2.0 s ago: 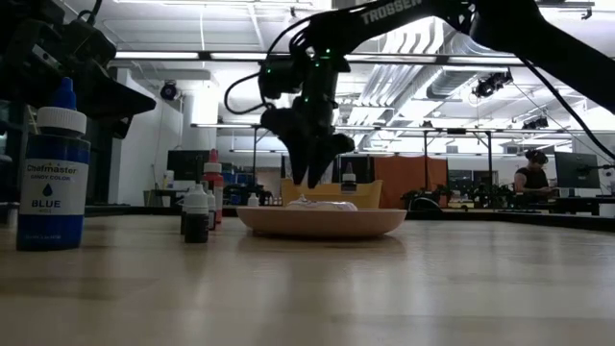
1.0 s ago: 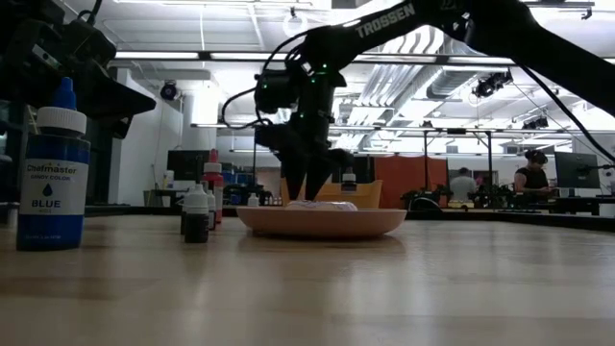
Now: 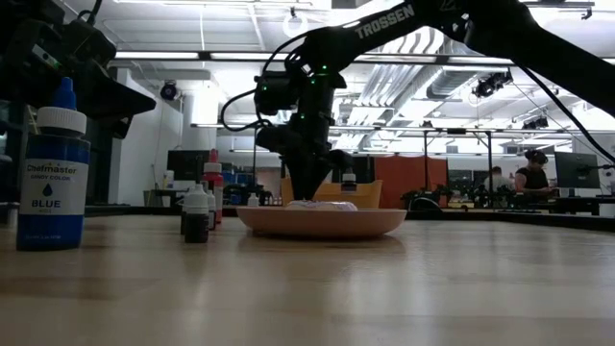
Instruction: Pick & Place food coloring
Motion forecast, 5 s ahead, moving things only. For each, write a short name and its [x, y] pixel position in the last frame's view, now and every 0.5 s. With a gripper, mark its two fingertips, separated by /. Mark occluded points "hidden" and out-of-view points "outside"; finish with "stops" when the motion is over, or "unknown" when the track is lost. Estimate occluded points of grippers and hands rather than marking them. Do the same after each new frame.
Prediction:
small purple-label dropper bottle: [304, 209] [299, 188] [305, 160] [328, 160] [356, 177] hidden hidden hidden hidden [346, 197] [348, 200]
right gripper: [299, 204]/[307, 204] [296, 181]/[304, 182] [303, 152]/[311, 154] [325, 152]/[333, 154] [352, 169]/[359, 170] [344, 187]/[353, 188] [343, 196]/[352, 197] stops

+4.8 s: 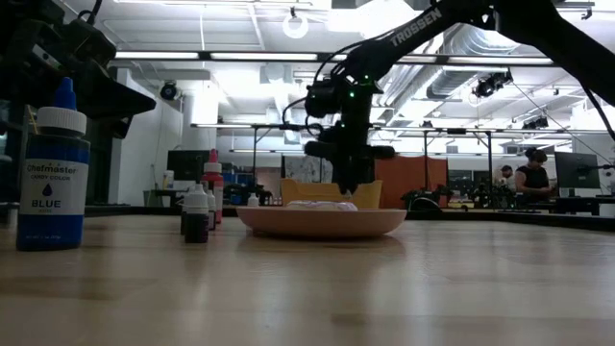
right gripper: [342, 194]/[353, 194] [343, 198]/[353, 198] [343, 198]/[354, 198] [342, 195]/[354, 196] [328, 173]/[339, 171] [300, 126]/[301, 118] [278, 109]/[274, 99] [265, 132]/[262, 124] [258, 169]/[255, 162] [252, 199]/[250, 194] [251, 202]/[251, 198]

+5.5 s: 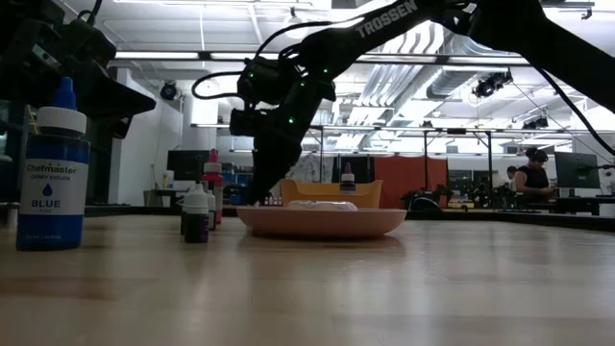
small red-label dropper bottle: [253, 208] [253, 208] [253, 208] [251, 183] [283, 163] [311, 173] [319, 197] hidden hidden hidden hidden
right gripper: [250, 205]/[253, 203] [250, 205]/[253, 203] [250, 205]/[253, 203] [246, 171]/[252, 170] [280, 151]/[285, 151] [306, 166]/[313, 166] [314, 194]/[322, 194] [316, 200]/[325, 200] [313, 184]/[319, 184] [292, 136]/[288, 132] [259, 94]/[254, 83]

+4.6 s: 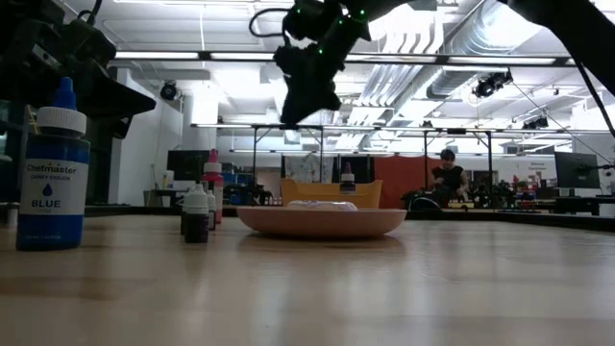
small dark bottle with white cap: [196, 214] [196, 214] [196, 214] [196, 214] [196, 214] [196, 214] [196, 214] [195, 214] [194, 214] [193, 213] [193, 188]
right gripper: [288, 126]/[282, 121] [252, 86]/[247, 74] [232, 104]/[225, 92] [213, 123]/[204, 109] [203, 148]/[196, 136] [199, 177]/[197, 168] [196, 206]/[199, 201] [195, 207]/[198, 202] [194, 208]/[198, 203] [193, 209]/[197, 205] [193, 183]/[197, 180]

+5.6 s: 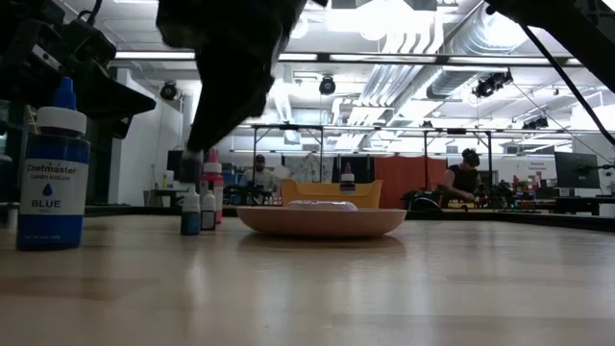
small dark bottle with white cap: [192, 158] [235, 149] [279, 141] [322, 133] [326, 157] [330, 182] [330, 187] [330, 194] hidden hidden hidden
right gripper: [192, 152]/[197, 150] [235, 144]/[240, 143] [277, 136]/[283, 135] [320, 128]/[326, 128] [323, 153]/[332, 154] [327, 178]/[337, 181] [326, 183]/[336, 185] [323, 192]/[332, 194] [321, 195]/[331, 196] [320, 183]/[331, 185] [308, 144]/[313, 141]

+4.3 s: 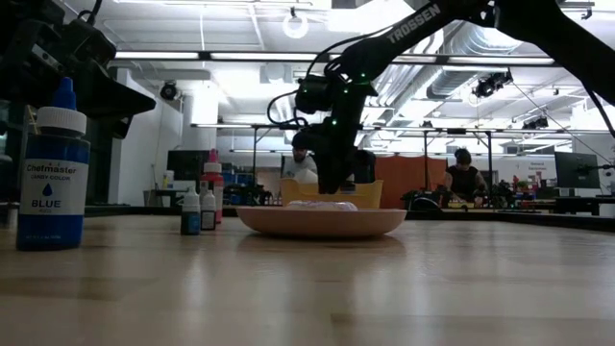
right gripper: [321, 196]/[332, 197] [319, 163]/[331, 166] [291, 114]/[287, 104] [275, 88]/[272, 77] [250, 120]/[246, 109] [226, 152]/[220, 141] [204, 180]/[199, 170] [192, 194]/[196, 189] [188, 202]/[196, 200] stops

